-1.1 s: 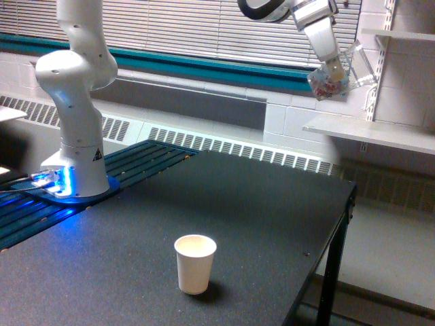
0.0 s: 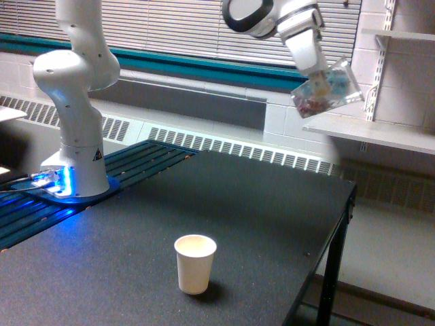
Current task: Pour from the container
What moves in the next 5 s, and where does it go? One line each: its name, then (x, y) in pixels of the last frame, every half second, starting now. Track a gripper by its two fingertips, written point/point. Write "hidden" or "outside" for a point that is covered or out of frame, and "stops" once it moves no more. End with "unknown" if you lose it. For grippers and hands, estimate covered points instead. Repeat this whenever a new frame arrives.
clear plastic cup: (327, 90) (297, 114) (263, 143) (231, 164) (199, 184) (183, 196) (172, 204) (166, 209) (172, 211) (179, 211) (176, 212)
red and white candies: (312, 107) (280, 131) (245, 157) (212, 175) (179, 193) (163, 203) (153, 209) (147, 214) (157, 217) (168, 219) (167, 220)
gripper: (324, 93)/(325, 93) (293, 117)/(294, 117) (262, 144)/(264, 144) (226, 171)/(228, 170) (197, 185)/(199, 184) (177, 198)/(179, 198) (170, 203)/(172, 203) (163, 209)/(165, 209) (167, 212)/(169, 212) (178, 210)/(180, 210) (175, 212)/(176, 212)

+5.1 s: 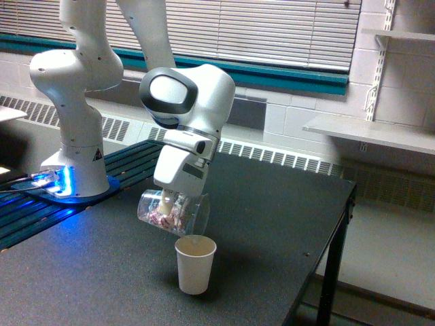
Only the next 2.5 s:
white paper cup: (195, 264) (195, 264) (196, 264) (200, 264) (205, 265) (205, 265)
red and white candies: (166, 220) (161, 219) (175, 223) (189, 236) (187, 239) hidden

